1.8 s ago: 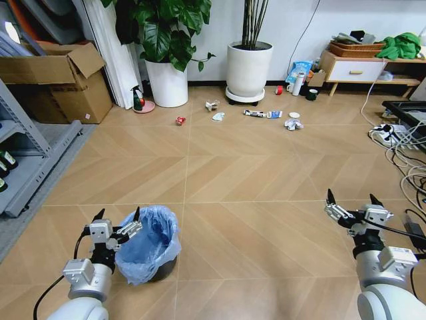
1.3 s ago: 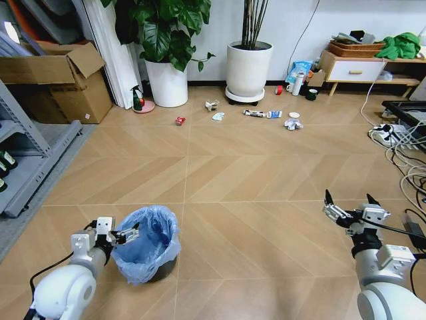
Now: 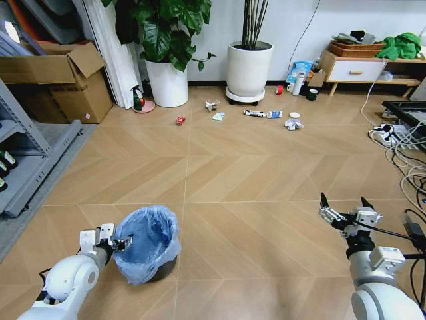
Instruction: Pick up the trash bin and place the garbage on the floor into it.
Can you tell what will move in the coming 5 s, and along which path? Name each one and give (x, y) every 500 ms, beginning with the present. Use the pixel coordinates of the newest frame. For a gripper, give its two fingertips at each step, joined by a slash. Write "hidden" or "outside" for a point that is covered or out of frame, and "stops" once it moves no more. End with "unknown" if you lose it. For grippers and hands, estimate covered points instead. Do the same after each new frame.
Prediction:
trash bin with blue liner: (147, 245) (149, 245) (146, 221) (144, 198) (146, 194) (149, 196) (150, 198) (149, 198) (148, 197) (148, 198) (145, 200)
crushed red can: (180, 121) (180, 121) (180, 121) (180, 121) (182, 127) (185, 139) (191, 155) (201, 177) (212, 207) (222, 236) (222, 238)
light blue face mask: (218, 117) (218, 117) (218, 117) (219, 117) (221, 122) (227, 134) (237, 148) (251, 168) (268, 193) (284, 219) (284, 222)
crumpled white and brown paper: (212, 105) (212, 105) (212, 105) (212, 106) (214, 111) (220, 120) (228, 133) (241, 150) (255, 171) (269, 192) (270, 194)
long toothpaste box: (255, 113) (255, 113) (255, 113) (255, 114) (259, 119) (267, 130) (281, 144) (301, 164) (325, 188) (346, 213) (347, 214)
robot's left gripper: (116, 237)/(132, 236) (122, 239)/(124, 239) (119, 219)/(119, 219) (108, 195)/(108, 195) (113, 195)/(113, 195) (117, 197)/(117, 197) (117, 197)/(117, 197) (116, 196)/(116, 196) (115, 196)/(115, 196) (114, 198)/(114, 198) (111, 198)/(111, 198)
robot's right gripper: (359, 198)/(325, 195) (358, 197)/(323, 194) (363, 193)/(329, 189) (363, 190)/(328, 187) (359, 191)/(325, 188) (355, 192)/(321, 190) (354, 192)/(320, 190) (352, 193)/(318, 191) (349, 193)/(316, 192) (342, 195)/(310, 194) (293, 203)/(269, 203)

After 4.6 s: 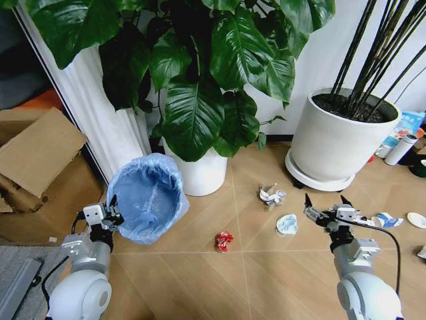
trash bin with blue liner: (148, 199) (144, 200) (140, 198) (140, 198) (140, 198) (142, 198) (142, 198) (142, 198) (146, 208) (154, 221) (163, 232)
crushed red can: (224, 241) (222, 238) (222, 239) (222, 239) (222, 239) (222, 239) (222, 239) (223, 237) (222, 195) (192, 173) (146, 181)
robot's left gripper: (115, 198)/(115, 198) (109, 197)/(109, 197) (108, 197)/(108, 197) (106, 197)/(106, 197) (105, 195)/(105, 195) (107, 196)/(107, 196) (108, 196)/(108, 196) (107, 195)/(107, 195) (110, 202)/(111, 202) (129, 222)/(129, 222) (135, 220)/(135, 220)
robot's right gripper: (339, 196)/(308, 195) (278, 206)/(255, 207) (236, 220)/(216, 222) (230, 231)/(211, 230) (228, 235)/(208, 234) (230, 239)/(211, 238) (228, 240)/(215, 239) (227, 237)/(219, 237) (230, 198)/(222, 197) (189, 156)/(179, 156) (151, 181)/(140, 184)

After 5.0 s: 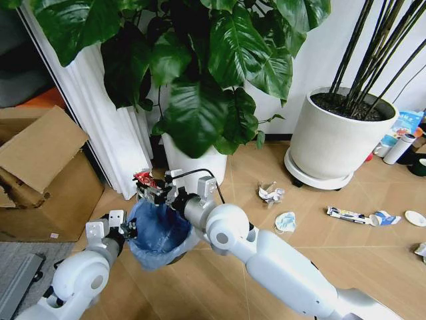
trash bin with blue liner: (163, 232) (161, 229) (159, 226) (157, 223) (160, 224) (163, 225) (163, 224) (162, 223) stops
crushed red can: (146, 181) (149, 201) (153, 221) (156, 241) (159, 242) (162, 243) (162, 242) (161, 241) stops
light blue face mask: (286, 223) (286, 223) (286, 223) (286, 223) (276, 223) (250, 223) (236, 223) (238, 223) (238, 223) (239, 222) (243, 212)
crumpled white and brown paper: (271, 195) (271, 195) (271, 195) (271, 195) (263, 194) (239, 195) (225, 194) stops
long toothpaste box: (348, 215) (348, 215) (348, 215) (348, 215) (340, 215) (314, 215) (299, 215) stops
robot's left gripper: (135, 220)/(135, 220) (134, 214)/(134, 214) (130, 212)/(130, 212) (127, 216)/(127, 216) (130, 217)/(130, 217) (133, 217)/(133, 217) (132, 217)/(132, 217) (130, 215)/(130, 215) stops
robot's right gripper: (151, 181)/(140, 184) (161, 194)/(141, 198) (195, 172)/(172, 177) (264, 183)/(241, 188) (278, 190)/(255, 195) (279, 193)/(256, 197) (269, 205)/(249, 207) (254, 220)/(236, 220) (248, 217)/(235, 217) (244, 219)/(241, 219) (246, 216)/(245, 216)

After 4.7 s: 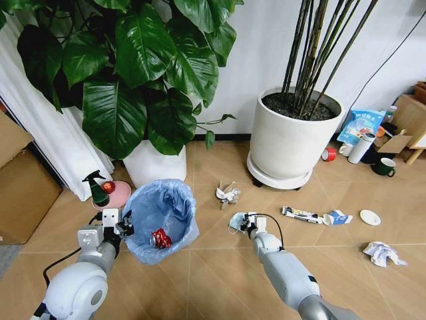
trash bin with blue liner: (161, 221) (161, 221) (167, 231) (170, 223) (170, 219) (167, 221) stops
crushed red can: (160, 239) (160, 239) (165, 249) (170, 240) (169, 237) (165, 239) stops
light blue face mask: (239, 222) (246, 205) (218, 168) (178, 193) (177, 220) (176, 228) stops
crumpled white and brown paper: (228, 195) (228, 195) (228, 195) (228, 195) (228, 195) (228, 195) (229, 201) (230, 212) (230, 219) stops
long toothpaste box: (302, 215) (302, 215) (302, 215) (302, 215) (302, 215) (302, 215) (306, 223) (311, 236) (315, 244) stops
robot's left gripper: (130, 213)/(130, 213) (130, 213)/(130, 213) (139, 221)/(139, 221) (145, 212)/(145, 212) (143, 211)/(143, 211) (137, 210)/(137, 210) (140, 214)/(141, 214) stops
robot's right gripper: (243, 219)/(243, 219) (250, 206)/(250, 206) (229, 165)/(229, 165) (180, 183)/(178, 184) (188, 175)/(173, 182) (270, 171)/(247, 178) (286, 191)/(264, 196) (275, 197)/(253, 202) (241, 207)/(223, 211) (238, 209)/(221, 212) (234, 214)/(219, 217)

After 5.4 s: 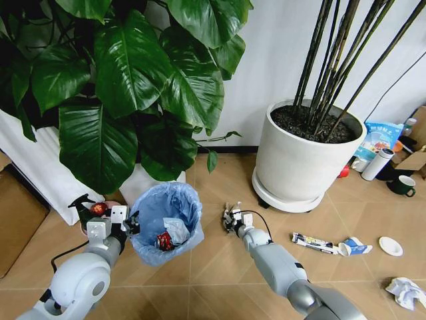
trash bin with blue liner: (166, 223) (166, 223) (166, 223) (171, 223) (175, 223) (179, 223) (177, 221) (173, 222) stops
crushed red can: (164, 241) (164, 241) (164, 241) (169, 241) (174, 240) (178, 240) (176, 241) (171, 243) (168, 245) stops
light blue face mask: (176, 230) (175, 229) (176, 230) (181, 230) (186, 230) (190, 229) (188, 229) (183, 228) stops
crumpled white and brown paper: (232, 217) (232, 213) (242, 192) (217, 192) (193, 192) (175, 199) (178, 220) (172, 227) stops
long toothpaste box: (315, 244) (315, 244) (315, 244) (315, 244) (315, 244) (315, 244) (315, 244) (315, 244) (313, 244) (303, 244) (277, 245)
robot's left gripper: (137, 213)/(138, 213) (137, 212)/(137, 212) (137, 214)/(137, 214) (147, 219)/(147, 219) (153, 214)/(153, 214) (152, 213)/(152, 213) (151, 212)/(151, 212) (145, 213)/(145, 213) stops
robot's right gripper: (230, 216)/(223, 218) (230, 216)/(230, 216) (238, 197)/(238, 197) (239, 173)/(239, 173) (182, 191)/(182, 191) (179, 191)/(168, 197) (190, 188)/(168, 201) (249, 176)/(226, 183) (297, 196)/(272, 200) (298, 203)/(273, 207) (299, 207)/(274, 211)

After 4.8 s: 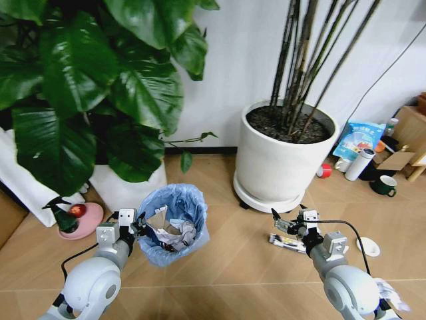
trash bin with blue liner: (172, 225) (173, 225) (174, 224) (174, 224) (173, 225) (173, 226) (173, 225) (174, 225) (180, 217) (187, 213) (195, 210)
crushed red can: (169, 246) (170, 246) (170, 245) (170, 245) (170, 247) (170, 248) (170, 247) (170, 246) (176, 238) (183, 233) (190, 230)
light blue face mask: (181, 229) (182, 229) (182, 228) (182, 227) (182, 229) (181, 230) (181, 229) (182, 228) (189, 223) (196, 219) (204, 217)
crumpled white and brown paper: (172, 229) (173, 230) (173, 229) (172, 228) (172, 229) (172, 230) (172, 229) (172, 229) (179, 221) (186, 217) (192, 215)
long toothpaste box: (292, 245) (269, 245) (266, 245) (266, 244) (266, 243) (265, 241) (266, 237) (265, 220) (240, 169) (218, 156) (199, 168)
robot's left gripper: (144, 215)/(144, 215) (145, 215)/(145, 215) (145, 213)/(145, 213) (144, 214)/(144, 214) (144, 217)/(144, 217) (144, 217)/(144, 217) (144, 216)/(144, 216) (141, 217)/(141, 217) (147, 213)/(147, 213) (171, 203)/(171, 203) (170, 200)/(170, 200)
robot's right gripper: (298, 206)/(274, 210) (296, 212)/(275, 220) (290, 229)/(277, 243) (277, 239)/(267, 254) (274, 235)/(264, 249) (268, 237)/(261, 246) (265, 241)/(263, 243) (264, 226)/(264, 226) (242, 175)/(242, 175) (199, 152)/(199, 152) (195, 174)/(190, 178)

